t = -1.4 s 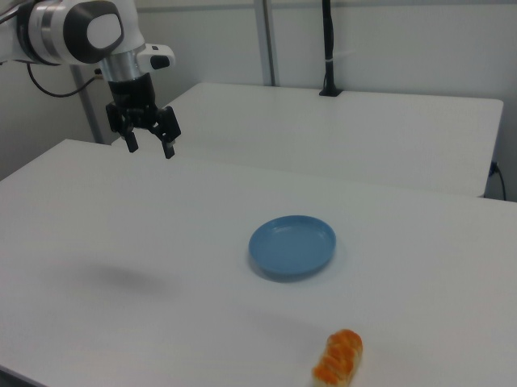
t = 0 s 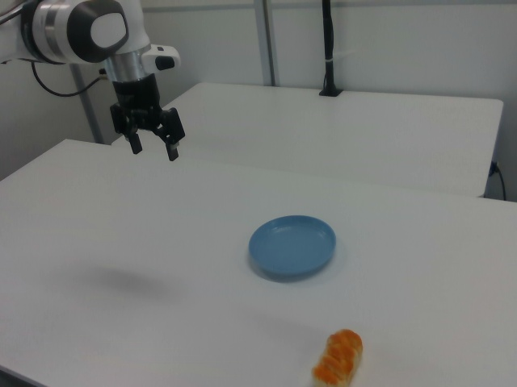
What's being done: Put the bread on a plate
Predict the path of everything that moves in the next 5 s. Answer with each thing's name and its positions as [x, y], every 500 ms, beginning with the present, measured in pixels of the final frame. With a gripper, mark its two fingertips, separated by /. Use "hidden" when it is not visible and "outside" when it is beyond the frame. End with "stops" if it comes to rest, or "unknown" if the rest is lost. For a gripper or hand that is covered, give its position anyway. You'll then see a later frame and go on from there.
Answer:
orange-topped bread roll: [338, 360] [338, 360] [338, 360] [338, 360] [338, 360] [334, 341] [319, 272] [305, 246] [296, 239] stops
gripper: [176, 159]/[144, 153] [240, 189]/[204, 182] [313, 276]/[275, 263] [345, 334]/[301, 320] [361, 364]/[315, 351] [357, 367]/[332, 361] [332, 269]/[325, 267] [308, 233]/[299, 230] [307, 229]/[276, 218] [255, 185]/[223, 175] [181, 161]/[150, 154]

